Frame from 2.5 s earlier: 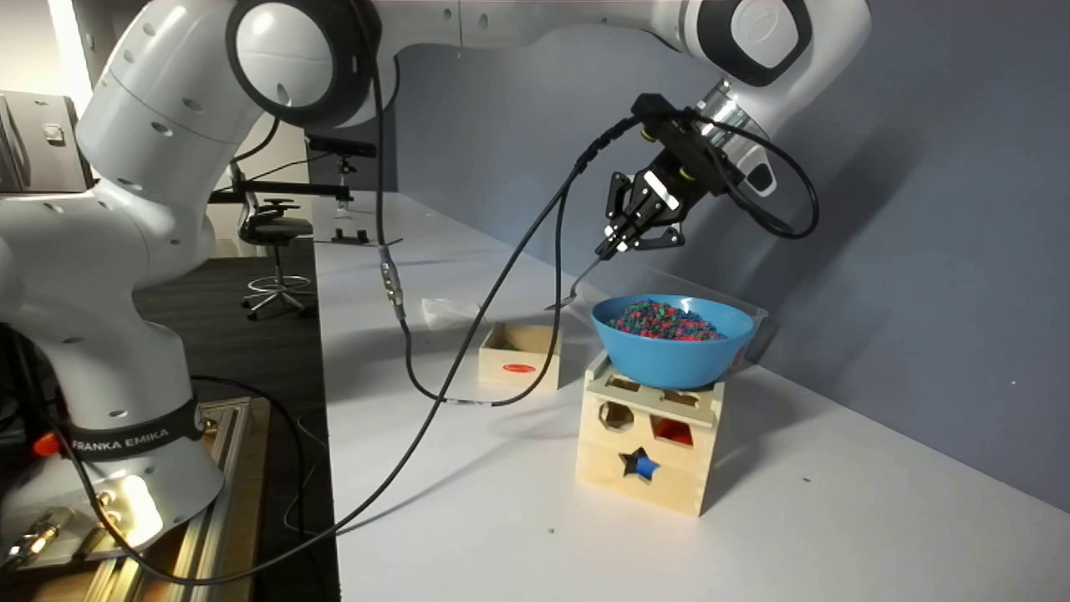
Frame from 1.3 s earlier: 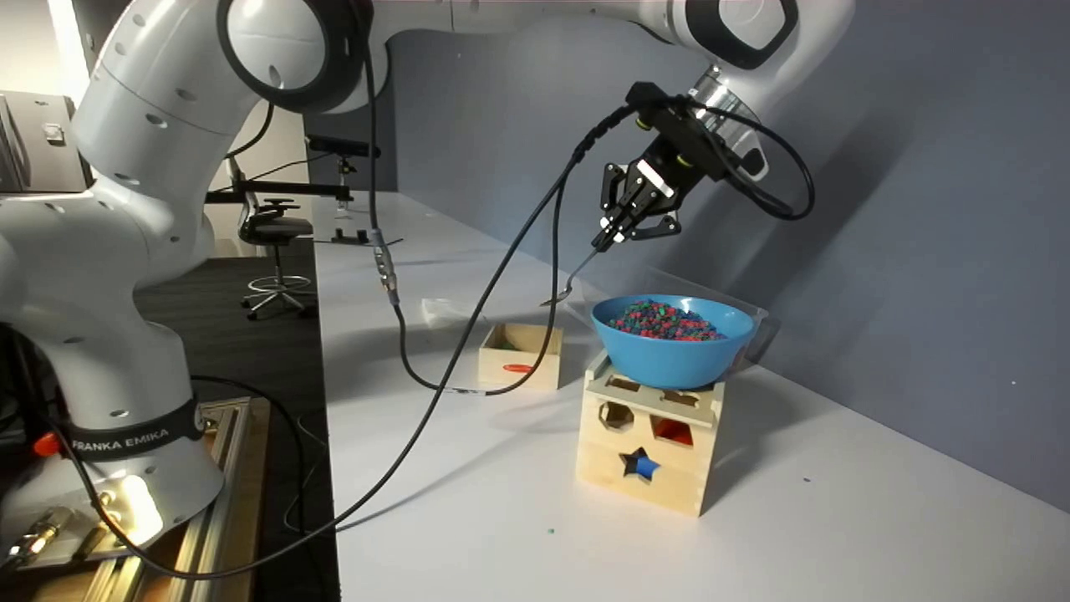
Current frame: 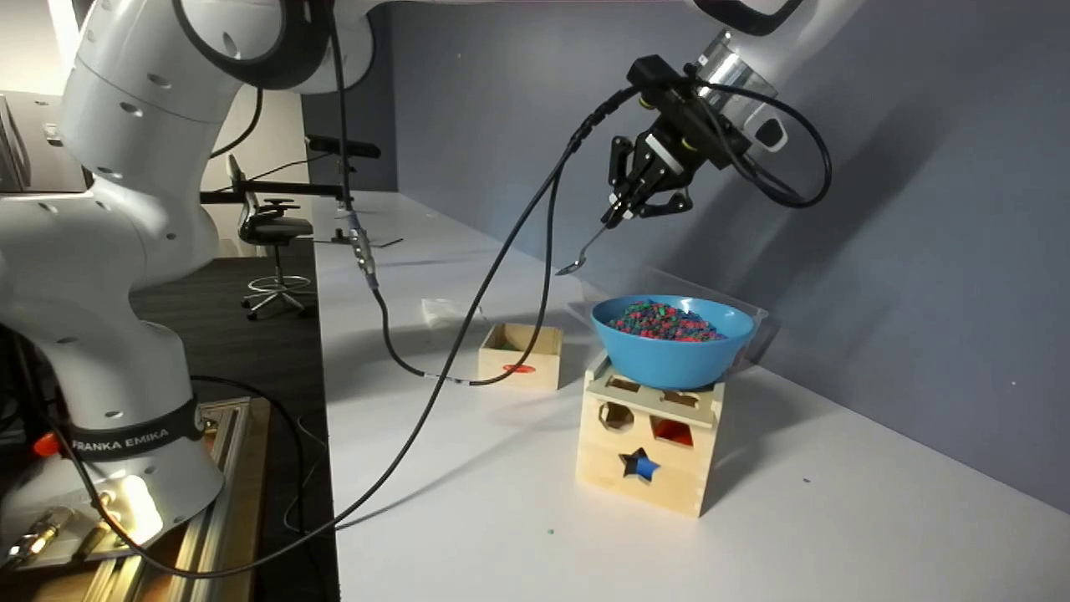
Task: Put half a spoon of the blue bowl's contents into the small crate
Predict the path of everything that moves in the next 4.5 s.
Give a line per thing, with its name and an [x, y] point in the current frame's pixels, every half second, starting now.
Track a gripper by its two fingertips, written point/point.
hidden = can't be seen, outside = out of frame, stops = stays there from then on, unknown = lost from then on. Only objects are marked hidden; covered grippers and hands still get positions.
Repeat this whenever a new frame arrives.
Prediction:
metal spoon: [583, 251] [640, 188] [664, 192] [668, 243] [672, 294] stops
gripper: [608, 229]/[605, 227] [655, 160]/[652, 157] [674, 154]/[671, 150] [694, 215]/[690, 212] [680, 255]/[677, 251] [678, 270]/[676, 267] [673, 275]/[671, 271] [674, 293]/[657, 270] [701, 305]/[659, 252] [679, 153]/[619, 122]

